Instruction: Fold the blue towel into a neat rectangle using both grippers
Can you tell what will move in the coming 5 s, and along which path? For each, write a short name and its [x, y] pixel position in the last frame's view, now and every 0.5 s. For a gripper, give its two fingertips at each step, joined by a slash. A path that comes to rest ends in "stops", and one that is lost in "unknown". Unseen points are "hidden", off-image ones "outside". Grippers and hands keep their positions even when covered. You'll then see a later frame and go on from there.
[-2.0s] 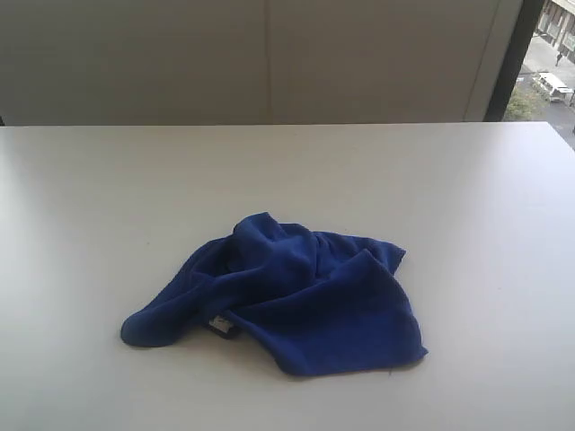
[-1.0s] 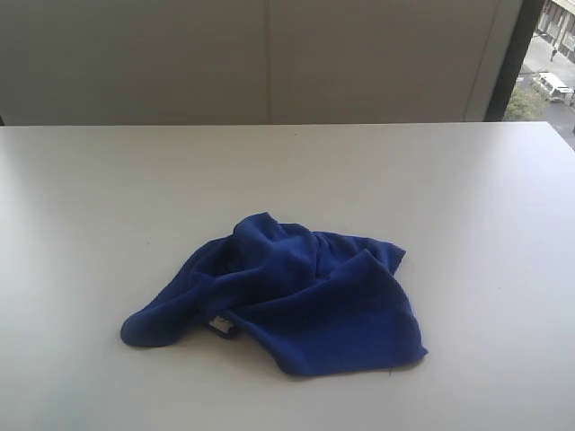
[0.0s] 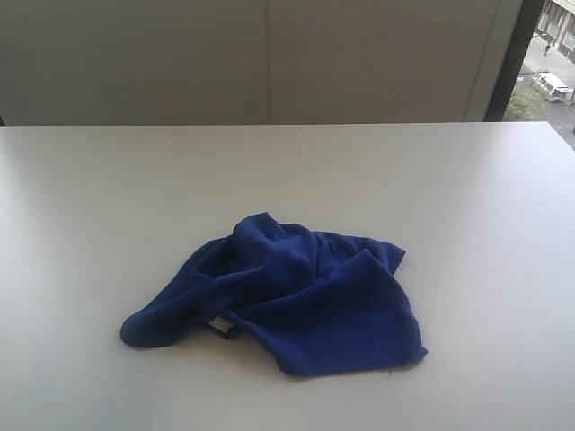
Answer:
blue towel: [289, 298] [289, 298] [289, 298] [289, 298] [290, 299] [280, 284] [267, 266] [230, 283] [159, 278] [132, 295] [135, 327]
robot's left gripper: outside [122, 272]/[125, 275] [195, 255]/[207, 261] [200, 275]/[226, 286] [215, 286]/[237, 295] [236, 279]/[239, 281] [244, 121]/[247, 122] [138, 122]/[141, 126] outside outside outside

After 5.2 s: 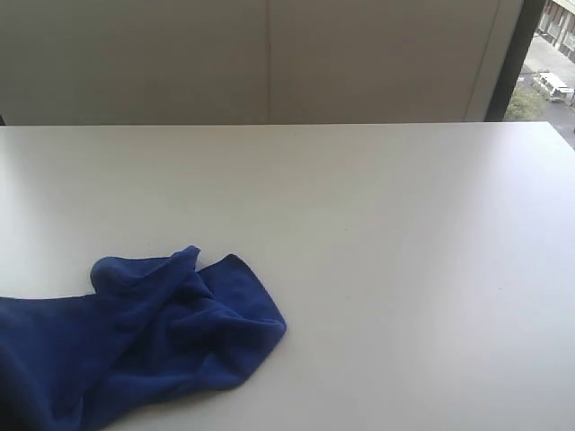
blue towel: [137, 339] [133, 341] [133, 341] [133, 341] [133, 341] [134, 339] [143, 326] [184, 307] [240, 338] [248, 339] [250, 339]
robot's right gripper: outside [408, 313]/[408, 313] [256, 238]/[256, 235] [205, 242]/[211, 218] [225, 266]/[233, 243] [229, 267]/[231, 259] [277, 199]/[278, 199] [467, 149]/[467, 148] [475, 349]/[477, 347] [398, 213]/[425, 190] [385, 234]/[400, 214]

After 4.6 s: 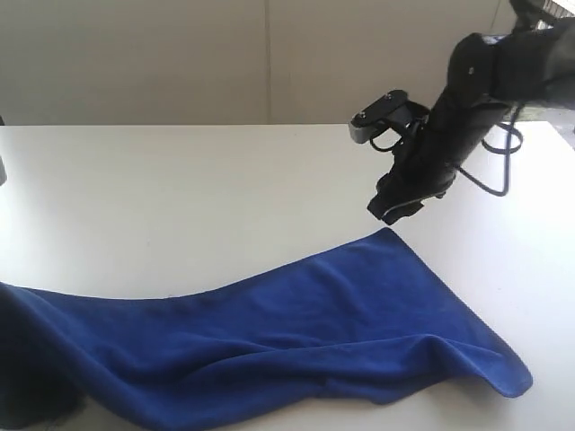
blue towel: [250, 339] [250, 339] [252, 336] [266, 276] [294, 251] [290, 324] [298, 321] [314, 355] [301, 350] [296, 334] [296, 343]
robot's right gripper: [385, 220]/[408, 202] [384, 236]/[399, 215] [380, 239]/[384, 235] [463, 125]/[464, 125] outside outside outside outside outside outside outside

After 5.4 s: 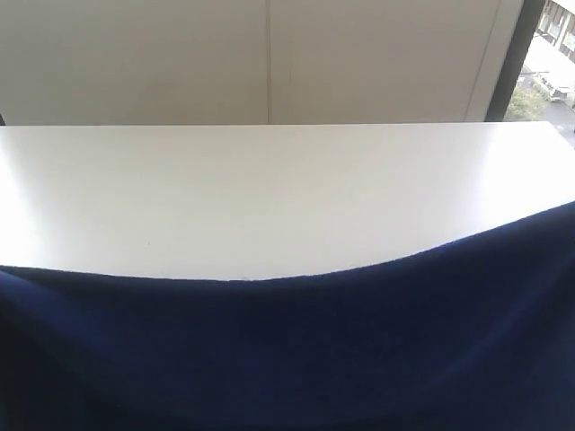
blue towel: [296, 350] [299, 314] [286, 311] [280, 310] [280, 310] [283, 311] [304, 321] [314, 327] stops
robot's left gripper: outside [81, 161]/[85, 165] [88, 117]/[126, 152] [51, 111]/[88, 136] [62, 205]/[65, 207] [21, 164]/[25, 166] [20, 160]/[24, 162] [21, 162]/[24, 164] [1, 288]/[4, 289] [17, 288]/[61, 307] [37, 296]/[56, 306]
robot's right gripper: outside [541, 186]/[542, 186] [512, 200]/[544, 180] [527, 196]/[568, 182] [521, 337]/[521, 337] [518, 367]/[518, 367] outside outside [415, 315]/[416, 315] [398, 350]/[398, 350] [399, 372]/[400, 372]

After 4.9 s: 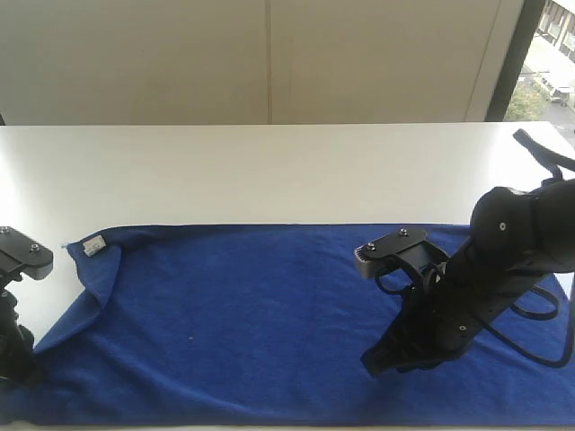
robot's left gripper: [32, 294]/[61, 309] [37, 304]/[41, 306] [22, 292]/[38, 306] [13, 184]/[64, 201] [98, 183]/[101, 184] [99, 180]/[102, 181] [109, 182]/[112, 182] [110, 195]/[112, 196] [108, 175]/[111, 176] [61, 127]/[65, 129] [52, 338]/[56, 339]
robot's right gripper: [399, 365]/[399, 365] [398, 376]/[399, 376] [398, 376]/[398, 376] [398, 376]/[398, 376] [398, 376]/[398, 376] [398, 376]/[398, 376] [399, 378]/[399, 378] [398, 378]/[399, 378] [399, 383]/[399, 383] [426, 294]/[426, 294] [485, 254]/[485, 254]

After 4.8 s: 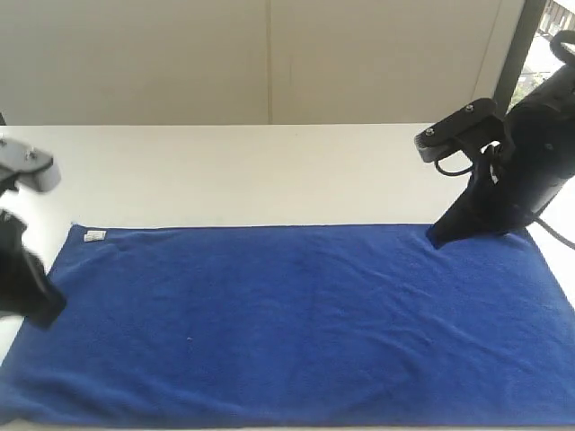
blue towel: [305, 327] [305, 327] [305, 327] [305, 327] [291, 332] [291, 332] [291, 332] [291, 332] [295, 331] stops
robot's left gripper: [62, 243]/[65, 244] [41, 364]/[45, 365] [32, 330]/[35, 331] [52, 344]/[56, 346] [31, 365]/[34, 366] [37, 283]/[41, 284] outside outside outside outside outside
robot's right gripper: [485, 227]/[485, 227] [484, 255]/[484, 254] [481, 253]/[481, 253] [481, 253]/[481, 252] [481, 253]/[481, 252] [505, 251]/[506, 251] [518, 228]/[518, 228] [506, 229]/[506, 229] [520, 230]/[520, 230] [560, 205]/[560, 205] [537, 295]/[537, 295]

